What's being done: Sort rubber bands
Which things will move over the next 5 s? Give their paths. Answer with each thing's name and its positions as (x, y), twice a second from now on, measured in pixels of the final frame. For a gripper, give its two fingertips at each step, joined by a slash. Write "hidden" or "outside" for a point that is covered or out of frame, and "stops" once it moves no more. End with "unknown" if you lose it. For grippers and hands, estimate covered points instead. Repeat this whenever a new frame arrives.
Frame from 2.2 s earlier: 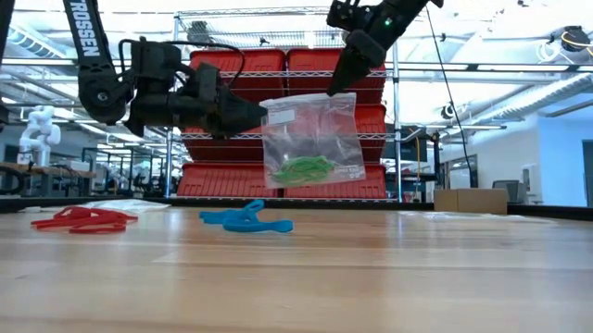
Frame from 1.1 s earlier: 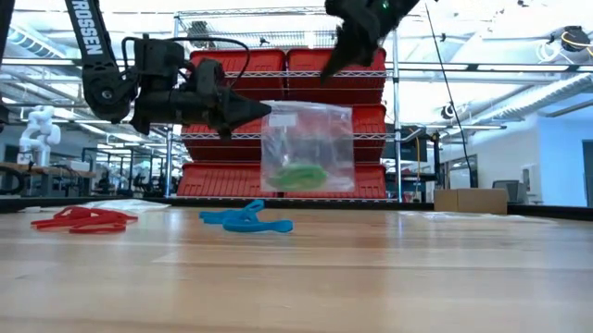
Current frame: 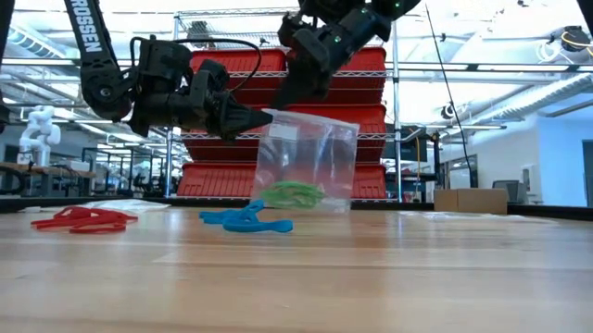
clear zip bag with green rubber bands: (305, 162) (308, 160) (312, 158) (312, 158) (308, 161) (309, 165) (301, 187) (308, 209) stops
robot's left gripper: (272, 118)/(272, 118) (274, 116)/(274, 116) (274, 117)/(274, 117) (274, 113)/(274, 113) (274, 113)/(274, 113) (274, 121)/(274, 121) (267, 144)/(267, 143) (258, 127)/(262, 125) (180, 142)/(178, 144) (114, 168)/(107, 176) (116, 187)/(109, 196)
robot's right gripper: (270, 105)/(271, 108) (270, 109)/(272, 112) (282, 117)/(282, 117) (322, 114)/(322, 115) (355, 129)/(355, 129) (366, 133)/(366, 133) (367, 135)/(367, 132) (367, 135)/(367, 135) (355, 131)/(355, 132) stops

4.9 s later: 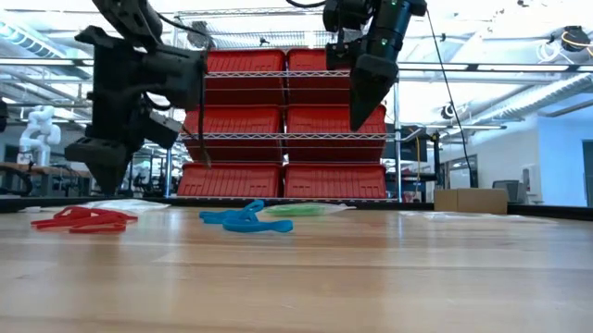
clear zip bag with white label: (113, 206) (122, 206) (168, 206) (193, 207) (218, 207) (238, 200) (253, 181) (262, 154) (277, 140) (280, 139) (289, 129)
robot's left gripper: (116, 184)/(109, 193) (124, 210)/(118, 219) (189, 198)/(189, 198) (255, 163)/(256, 163) (214, 183)/(208, 190) (209, 215)/(203, 225) (228, 184)/(228, 184) (232, 130)/(232, 130) (243, 114)/(243, 114) (243, 114)/(243, 114) (248, 108)/(248, 108)
robot's right gripper: (353, 130)/(352, 130) (353, 130)/(352, 130) (360, 126)/(358, 126) (373, 81)/(373, 85) (377, 81)/(377, 84) (376, 81)/(376, 85) (384, 88)/(384, 88) (357, 96)/(357, 96) (303, 63)/(306, 71) (268, 89)/(272, 94) (273, 89)/(273, 89)

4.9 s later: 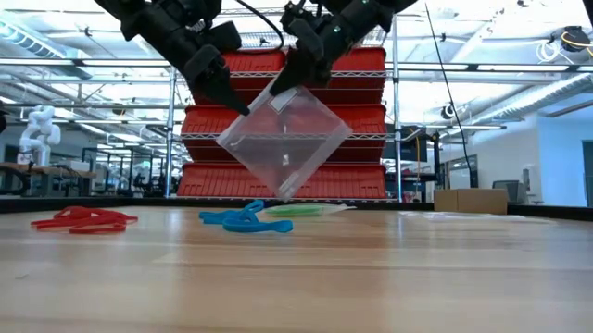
clear zip bag with white label: (284, 135) (309, 105) (305, 73) (297, 54) (293, 50) (291, 53) (293, 79) (284, 109) (285, 113) (285, 115) (282, 119)
robot's left gripper: (244, 112)/(244, 112) (254, 74)/(255, 72) (238, 66)/(237, 60) (236, 39)/(233, 31) (237, 36)/(236, 29) (243, 20)/(242, 16) (248, 47)/(248, 47) (247, 67)/(247, 67) (249, 70)/(249, 70) stops
robot's right gripper: (270, 91)/(270, 91) (297, 61)/(297, 61) (308, 21)/(308, 21) (304, 3)/(304, 3) outside outside (312, 17)/(314, 20) (277, 34)/(282, 43) (242, 56)/(248, 62) (247, 68)/(248, 68) (286, 79)/(286, 79)

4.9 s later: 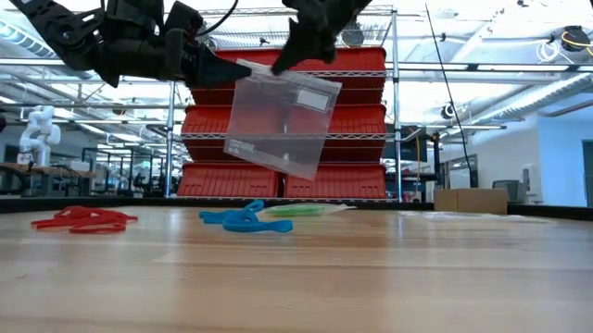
clear zip bag with white label: (283, 118) (280, 121) (282, 116) (285, 104) (284, 102) (281, 111) (278, 120) (278, 122) (274, 122) (267, 124) (259, 126)
robot's right gripper: (274, 74)/(274, 74) (322, 94)/(322, 94) (335, 96)/(336, 97) (307, 54)/(311, 60) (313, 31)/(318, 41) (286, 81)/(286, 82) (286, 76)/(286, 76) (284, 82)/(284, 82) (281, 104)/(282, 104) (263, 91)/(268, 94) (252, 109)/(252, 109)

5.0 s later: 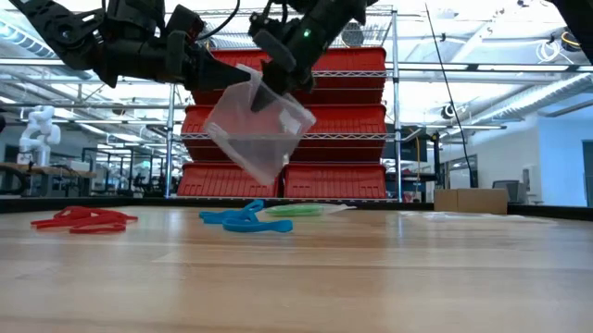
clear zip bag with white label: (259, 126) (262, 125) (264, 125) (274, 124) (278, 126) stops
blue rubber band: (243, 212) (243, 212) (243, 212) (243, 212) (243, 212) (243, 212) (244, 212) (245, 212) (243, 214) (257, 105) (286, 56)
robot's right gripper: (252, 109)/(252, 109) (244, 102)/(249, 103) (260, 102)/(271, 109) (279, 46)/(287, 58) (266, 101)/(270, 116) (254, 201)/(267, 204) (256, 198)/(259, 199) (254, 193)/(264, 197) (265, 206)/(267, 207) (264, 95)/(264, 95) (298, 46)/(298, 46)

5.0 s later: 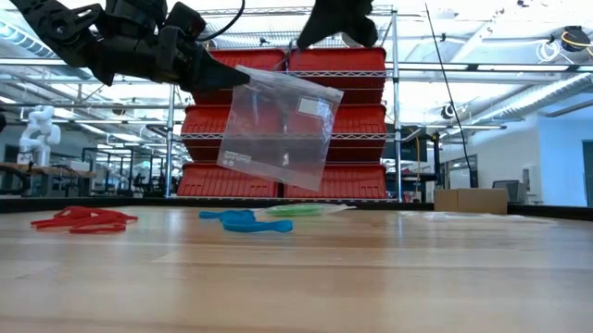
clear zip bag with white label: (280, 127) (279, 127) (281, 122) (284, 117) (276, 102) (278, 113) (277, 117) stops
blue rubber band: (286, 56) (290, 79) (299, 114) (309, 150) (301, 141) (297, 154) (297, 155) (297, 155) (297, 155) (296, 156) (293, 158)
blue rubber band: (241, 219) (241, 219) (241, 219) (241, 219) (241, 219) (241, 219) (241, 219) (222, 120) (263, 40) (277, 64) (279, 68)
robot's left gripper: (248, 80)/(248, 80) (248, 79)/(248, 79) (248, 77)/(248, 77) (249, 70)/(249, 70) (244, 58)/(244, 58) (244, 70)/(244, 70) stops
robot's right gripper: (298, 46)/(298, 46) (306, 64)/(306, 64) (297, 64)/(300, 68) (296, 28)/(302, 38) (304, 75)/(309, 87) (245, 192)/(265, 197) (243, 221)/(254, 221) (221, 121)/(221, 122) (262, 38)/(262, 38) (277, 65)/(277, 65) (277, 71)/(280, 73)

